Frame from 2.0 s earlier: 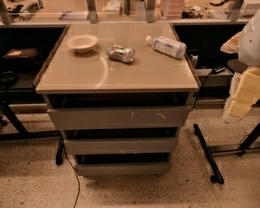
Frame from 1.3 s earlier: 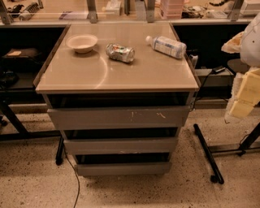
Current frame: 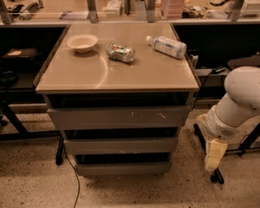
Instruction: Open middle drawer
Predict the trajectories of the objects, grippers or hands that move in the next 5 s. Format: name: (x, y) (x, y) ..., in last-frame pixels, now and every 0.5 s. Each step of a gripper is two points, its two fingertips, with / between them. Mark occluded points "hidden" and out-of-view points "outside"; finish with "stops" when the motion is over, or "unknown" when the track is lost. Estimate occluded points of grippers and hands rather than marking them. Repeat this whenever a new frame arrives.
robot gripper: (197, 119)/(209, 169) (192, 128)/(205, 177) (187, 132)/(197, 179) (180, 133)/(189, 177) (173, 134)/(180, 176) (163, 136)/(168, 177) (154, 138)/(158, 176) (153, 135)/(156, 174) (154, 133)/(154, 172) (155, 132)/(153, 170) (155, 130)/(152, 167)

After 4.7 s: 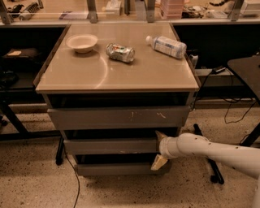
robot gripper: (156, 131)/(153, 169) (155, 129)/(152, 166) (156, 128)/(152, 164) (157, 128)/(154, 163) (155, 128)/(155, 164) (153, 129)/(155, 167) (152, 130)/(153, 167) (152, 131)/(153, 166) (151, 134)/(151, 157) (151, 138)/(150, 151) (151, 139)/(151, 153)

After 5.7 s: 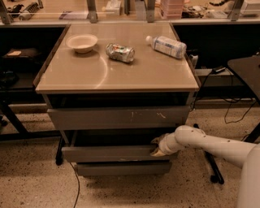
gray drawer: (121, 142) (121, 143) (121, 145) (121, 146) (120, 147) (120, 147) (120, 147) (120, 148) (120, 150) (120, 152) (119, 154)
robot gripper: (152, 142)/(151, 154) (152, 143)/(151, 160) (152, 146)/(152, 161) (153, 148)/(153, 161) (153, 149)/(153, 162) (154, 150)/(153, 162) (154, 149)/(153, 162) (156, 148)/(157, 170) (158, 151)/(159, 172) (158, 156)/(159, 173) (159, 161)/(160, 173)

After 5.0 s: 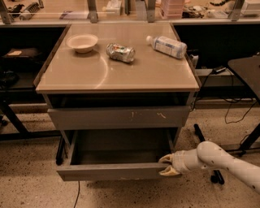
gray drawer: (119, 154) (119, 154) (119, 155) (119, 157) (118, 161) (118, 163) (119, 162) (119, 163) (118, 165) stops
robot gripper: (159, 161)/(160, 173) (159, 161)/(160, 173) (159, 160)/(161, 181) (159, 161)/(161, 187) (159, 169)/(160, 186) (160, 173)/(160, 187) (160, 173)/(160, 186) (161, 174)/(161, 188) (161, 176)/(162, 190) stops

